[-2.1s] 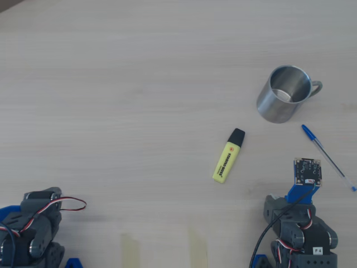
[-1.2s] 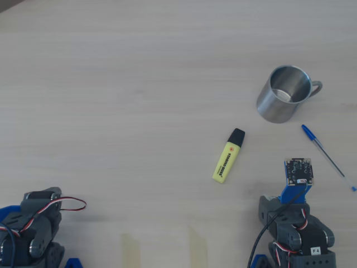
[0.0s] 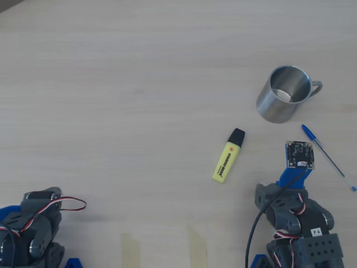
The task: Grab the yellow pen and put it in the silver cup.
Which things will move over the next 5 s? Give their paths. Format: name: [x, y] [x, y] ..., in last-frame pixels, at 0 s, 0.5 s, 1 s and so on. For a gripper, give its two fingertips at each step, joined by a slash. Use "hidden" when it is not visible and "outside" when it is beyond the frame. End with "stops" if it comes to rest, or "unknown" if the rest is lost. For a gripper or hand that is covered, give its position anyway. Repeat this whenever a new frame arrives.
gripper: [258, 179]/[273, 165] [253, 161]/[268, 148] [235, 160]/[250, 147] [221, 160]/[234, 146] [215, 148]/[228, 134] [219, 139]/[233, 126] [224, 139]/[238, 127] [225, 146]/[238, 134] [224, 151]/[237, 139] [223, 150]/[235, 139] [222, 149]/[235, 137]

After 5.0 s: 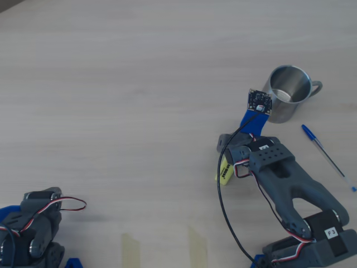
yellow highlighter with black cap: [231, 158] [231, 158] [229, 157] [225, 155] [221, 155] [224, 157] [223, 145] [224, 125] [237, 98] [256, 73] [279, 59]
gripper: [222, 149]/[235, 137] [223, 147]/[230, 141] [223, 145]/[226, 142] [222, 145]/[225, 143] [222, 143]/[225, 140] [223, 135]/[226, 132] [224, 125]/[227, 122] [226, 106]/[230, 104] [241, 79]/[245, 76] [262, 58]/[267, 56] [291, 48]/[297, 46]

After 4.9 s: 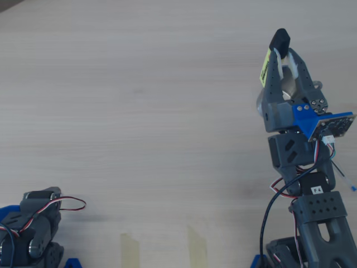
yellow highlighter with black cap: [274, 59] [300, 57] [320, 55] [314, 53] [304, 55] [295, 59] [292, 62] [291, 64] [289, 76] [290, 86] [291, 89]
gripper: [282, 49]/[288, 47] [307, 47]/[313, 45] [327, 46]/[333, 45] [320, 42]/[326, 41] [306, 44]/[311, 42] [297, 49]/[302, 48] [294, 49]/[299, 47] [292, 52]/[296, 51] [288, 60]/[293, 59] [292, 74]/[297, 72] [291, 82]/[295, 80]

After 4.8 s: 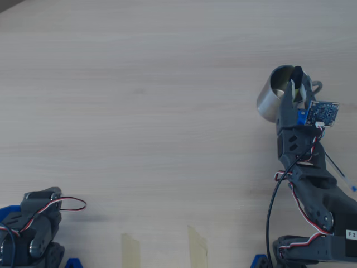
gripper: [293, 80]/[298, 78] [290, 86]/[294, 84] [290, 86]/[294, 84] [289, 85]/[302, 79] [283, 80]/[308, 68] [284, 82]/[311, 69] [291, 81]/[322, 67] [295, 98]/[325, 84] [292, 123]/[323, 113] [285, 143]/[314, 132] [272, 170]/[296, 156]

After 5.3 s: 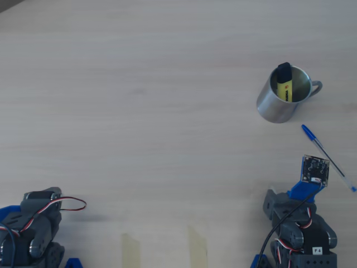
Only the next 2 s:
gripper: [271, 186]/[292, 172] [271, 193]/[289, 181] [272, 194]/[272, 193] stops

